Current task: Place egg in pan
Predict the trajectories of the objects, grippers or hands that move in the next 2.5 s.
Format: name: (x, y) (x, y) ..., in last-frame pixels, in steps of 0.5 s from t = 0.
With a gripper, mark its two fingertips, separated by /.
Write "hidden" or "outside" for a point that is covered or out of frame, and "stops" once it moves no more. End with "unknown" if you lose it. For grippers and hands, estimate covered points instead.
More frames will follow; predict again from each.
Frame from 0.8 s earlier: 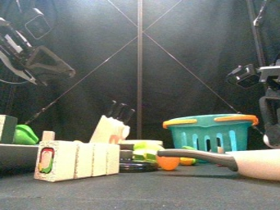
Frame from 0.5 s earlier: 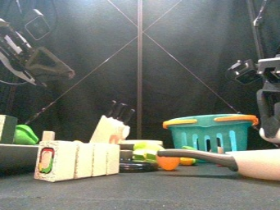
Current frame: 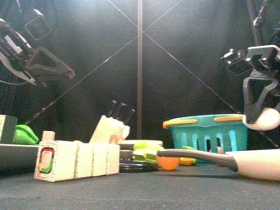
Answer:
white toy egg: (262, 120) (261, 125) (259, 130) (263, 134) (266, 150) (268, 156)
right gripper: (250, 123)/(255, 122) (248, 128)/(254, 126) (247, 133)/(252, 131) (253, 137)/(259, 135) (257, 144)/(263, 142) (257, 143)/(267, 148)

